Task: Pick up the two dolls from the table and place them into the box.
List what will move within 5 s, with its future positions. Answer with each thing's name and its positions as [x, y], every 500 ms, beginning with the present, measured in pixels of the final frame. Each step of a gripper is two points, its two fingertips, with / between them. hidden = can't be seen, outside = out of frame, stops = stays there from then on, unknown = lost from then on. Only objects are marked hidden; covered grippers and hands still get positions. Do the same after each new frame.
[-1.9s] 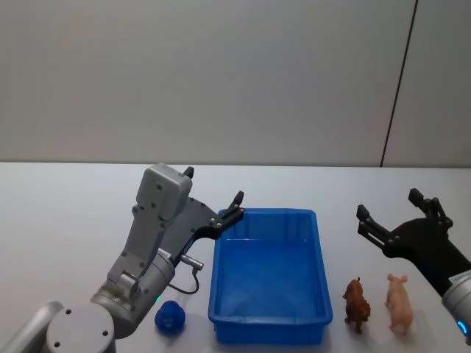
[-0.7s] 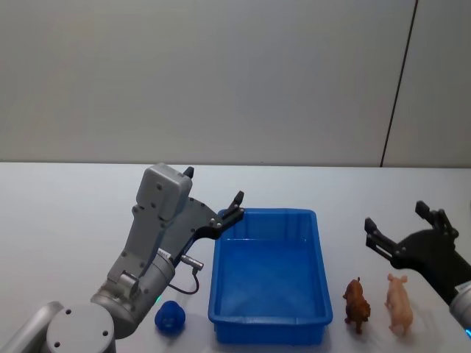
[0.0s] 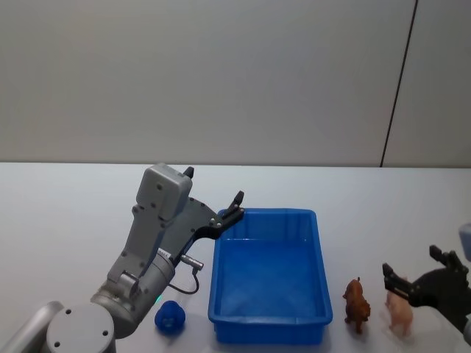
pink toy pig: [399, 304] [399, 304] [401, 303] [401, 296] [392, 282] [358, 271] [323, 260] [293, 259] [271, 275] [248, 290] [239, 296]
right gripper: [386, 265]/[433, 248] [380, 293]/[424, 274] [384, 304]/[419, 290] [388, 305]/[415, 295] [385, 292]/[406, 284] [351, 278]/[373, 267] [317, 265]/[339, 250] [303, 261]/[327, 243] [316, 269]/[347, 248] [330, 278]/[367, 254] [339, 292]/[377, 267]

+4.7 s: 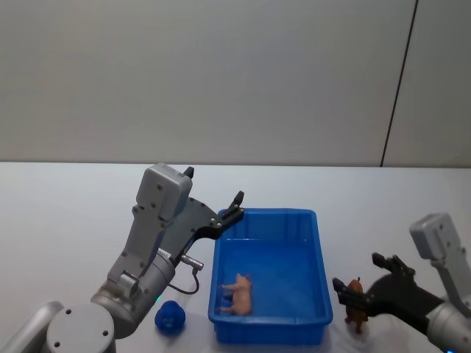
brown toy lion: [357, 304] [357, 304] [357, 304] [358, 297] [345, 274] [329, 247] [312, 221] [272, 290] stops
left gripper: [191, 168]/[241, 193] [192, 168]/[242, 193] [193, 168]/[243, 193] [192, 168]/[242, 193] [191, 168]/[241, 193] [191, 168]/[241, 193] [191, 168]/[241, 193] [191, 168]/[241, 193] [191, 168]/[241, 193] [190, 174]/[240, 198] [174, 201]/[223, 224]
right gripper: [336, 281]/[375, 256] [341, 299]/[378, 275] [347, 316]/[381, 294] [349, 309]/[374, 296] [337, 287]/[358, 274] [322, 263]/[342, 247] [307, 239]/[325, 221] [279, 253]/[311, 227] [298, 245]/[336, 216] [331, 245]/[371, 220] [342, 246]/[383, 222]

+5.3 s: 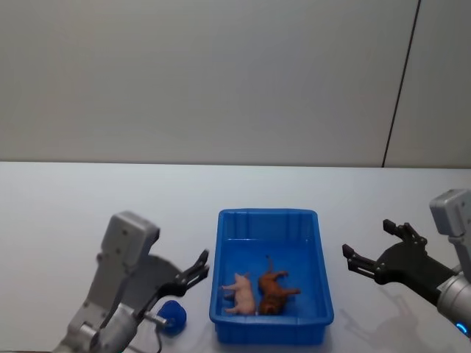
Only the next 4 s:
blue rubber toy: [170, 317] [170, 317] [170, 317] [170, 317] [170, 301] [169, 281] [178, 262] [222, 242] [248, 231]
left gripper: [156, 230]/[206, 252] [139, 268]/[186, 289] [140, 286]/[182, 309] [145, 294]/[184, 318] [151, 283]/[183, 305] [157, 267]/[182, 286] [170, 247]/[191, 264] [213, 209]/[238, 233] [238, 187]/[267, 215]

